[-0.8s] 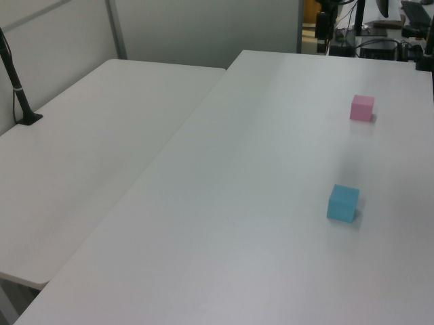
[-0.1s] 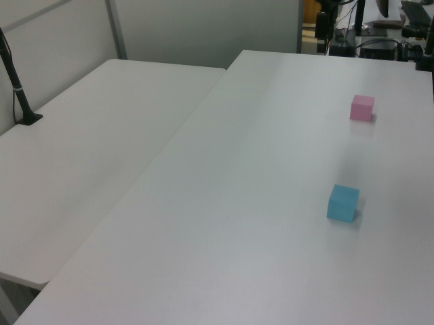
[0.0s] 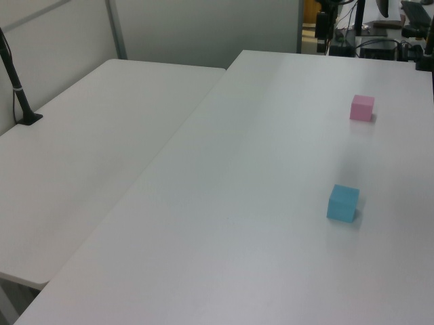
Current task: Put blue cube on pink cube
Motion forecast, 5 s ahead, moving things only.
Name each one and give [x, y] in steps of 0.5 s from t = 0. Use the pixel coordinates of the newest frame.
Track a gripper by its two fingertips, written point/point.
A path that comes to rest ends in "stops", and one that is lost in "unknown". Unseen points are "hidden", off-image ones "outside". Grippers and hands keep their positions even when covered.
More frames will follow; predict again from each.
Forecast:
blue cube: [343, 203] [343, 203] [343, 203] [343, 203] [343, 203] [343, 203] [343, 203] [343, 203] [342, 204] [339, 178] [335, 129]
gripper: [328, 40]/[321, 53] [328, 40]/[321, 53] [326, 42]/[320, 56] [323, 61]/[316, 76] [340, 96]/[335, 117] [353, 141]/[350, 163] [354, 174]/[349, 196] [347, 187]/[342, 211] [343, 196]/[340, 212] [341, 183]/[337, 197] [335, 118]/[331, 131]

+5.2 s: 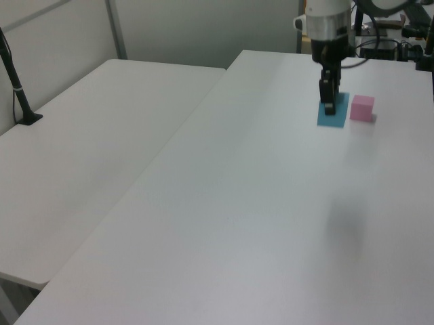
blue cube: [333, 110] [342, 74] [351, 65] [358, 64] [369, 74] [370, 80] [367, 89] [365, 92] stops
gripper: [334, 104]/[330, 115] [344, 68]/[340, 77] [353, 60]/[348, 68] [359, 59]/[355, 67] [371, 68]/[368, 76] [372, 73]/[370, 81] [368, 83]/[366, 91] [365, 87]/[363, 95] [365, 84]/[362, 94] [364, 68]/[360, 80] [333, 43]/[326, 55]

